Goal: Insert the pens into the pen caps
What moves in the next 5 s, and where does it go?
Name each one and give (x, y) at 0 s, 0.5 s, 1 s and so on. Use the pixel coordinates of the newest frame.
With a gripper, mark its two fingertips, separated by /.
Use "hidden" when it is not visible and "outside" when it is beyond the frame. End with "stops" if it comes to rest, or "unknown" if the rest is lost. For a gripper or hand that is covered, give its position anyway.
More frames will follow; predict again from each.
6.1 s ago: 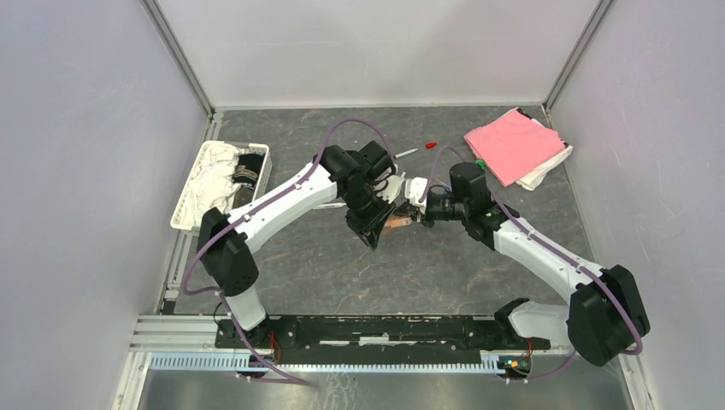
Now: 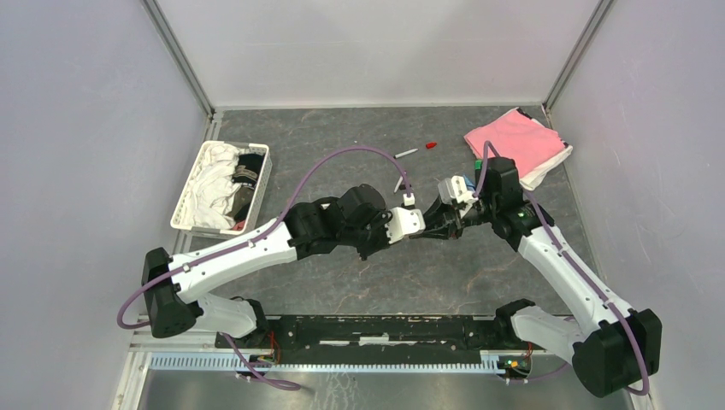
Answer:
robot's left gripper: (388, 242)/(389, 245) (382, 248)/(383, 251) (380, 256)/(381, 259) (381, 244)/(382, 247) (365, 214)/(379, 239) (364, 200)/(386, 222) (367, 202)/(389, 221) (363, 204)/(385, 223) (361, 195)/(383, 213) (341, 172)/(367, 184) (324, 169)/(347, 185)
robot's right gripper: (409, 234)/(408, 229) (401, 238)/(401, 237) (395, 244)/(395, 242) (398, 233)/(398, 232) (416, 229)/(416, 228) (452, 196)/(453, 195) (470, 197)/(471, 197) (469, 197)/(478, 196) (472, 185)/(482, 181) (454, 174)/(465, 159) (443, 202)/(449, 181)

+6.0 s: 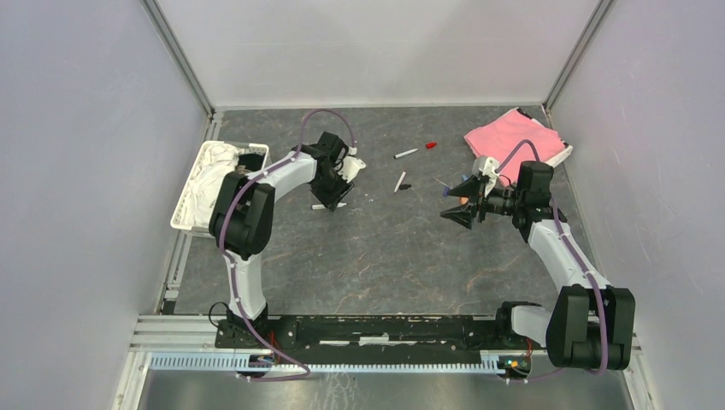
white pen: (328, 206) (332, 211) (357, 234) (374, 247) stops
robot's left gripper: (327, 203)/(333, 210) (328, 209)/(328, 209) (358, 240)/(358, 240) (374, 247)/(374, 248) (371, 233)/(384, 244) (363, 222)/(378, 235) (359, 224)/(375, 237) (359, 223)/(375, 236) (360, 223)/(375, 236) (363, 227)/(378, 242) (368, 229)/(382, 244)
robot's right gripper: (441, 213)/(447, 193) (441, 212)/(447, 192) (442, 212)/(448, 192) (447, 199)/(457, 185) (445, 190)/(457, 186) (443, 187)/(450, 187) (445, 194)/(452, 193) (444, 192)/(452, 191) (447, 189)/(449, 188) (446, 192)/(447, 192) (426, 222)/(426, 221)

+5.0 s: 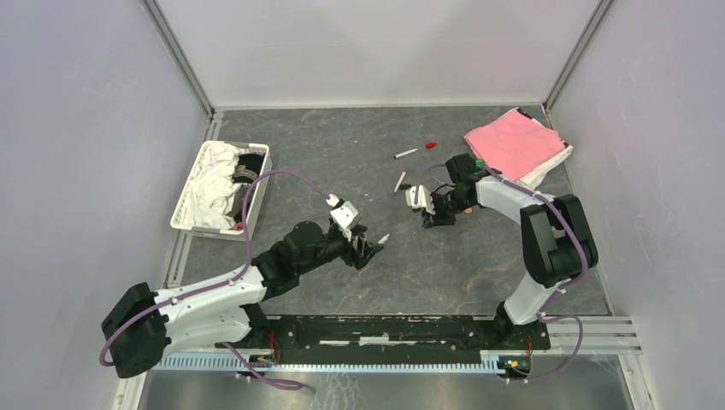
white pen: (376, 246) (377, 246) (377, 246) (377, 246) (377, 246) (377, 246) (377, 246) (378, 247) (383, 259) (387, 264) (387, 264)
robot's left gripper: (368, 229)/(382, 244) (359, 241)/(373, 256) (358, 241)/(372, 257) (357, 242)/(371, 257) (354, 244)/(372, 263) (366, 248)/(377, 259) (369, 245)/(373, 249) (377, 245)/(377, 245) (381, 261)/(381, 261) (387, 264)/(387, 264) (387, 264)/(387, 264)
robot's right gripper: (426, 224)/(425, 223) (427, 238)/(425, 234) (429, 239)/(424, 230) (430, 238)/(427, 234) (429, 236)/(428, 236) (423, 239)/(422, 238) (422, 239)/(422, 238) (424, 236)/(424, 235) (422, 241)/(422, 240) (414, 245)/(414, 244) (410, 246)/(410, 245)

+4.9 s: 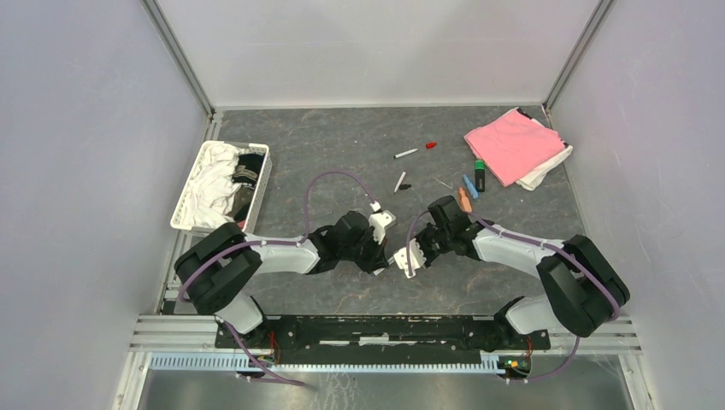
white pen: (387, 264) (387, 264) (387, 264) (387, 264) (387, 265) (386, 267) (378, 267) (373, 267) (375, 266) hidden (379, 258)
robot's left gripper: (387, 264)/(387, 264) (386, 264)/(386, 264) (386, 264)/(386, 264) (386, 264)/(386, 264) (387, 263)/(387, 263) (383, 264)/(383, 264) (381, 256)/(385, 259) (377, 238)/(386, 245) (358, 252)/(372, 265) (375, 260)/(378, 263) (378, 257)/(380, 259)
robot's right gripper: (410, 245)/(410, 244) (409, 248)/(408, 248) (407, 247)/(407, 247) (406, 248)/(405, 248) (402, 251)/(402, 250) (400, 254)/(399, 254) (396, 258)/(395, 258) (395, 260)/(394, 260) (395, 259)/(394, 259) (400, 249)/(400, 249) (420, 229)/(420, 229)

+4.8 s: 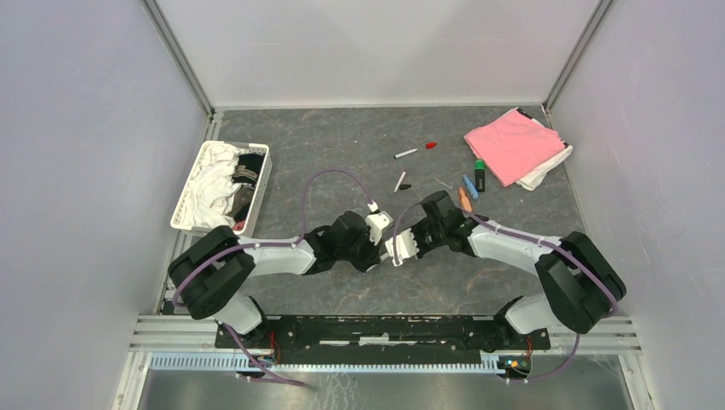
white pen: (379, 261) (378, 254) (380, 245) (385, 221) (389, 203) (393, 197) (395, 206) (398, 222) (398, 222) stops
robot's left gripper: (378, 259)/(378, 260) (382, 252)/(382, 252) (383, 250)/(383, 250) (390, 215)/(390, 215) (388, 198)/(388, 198) (393, 195)/(393, 195) (372, 192)/(391, 203) (384, 202)/(394, 217) (402, 210)/(402, 210) (401, 209)/(401, 209) (403, 203)/(403, 203)
robot's right gripper: (412, 235)/(412, 234) (428, 230)/(427, 227) (435, 223)/(434, 208) (403, 235)/(404, 216) (390, 225)/(393, 212) (387, 215)/(387, 214) (392, 219)/(392, 219) (396, 230)/(396, 230) (397, 232)/(397, 232) (395, 231)/(394, 223) (392, 223)/(392, 219)

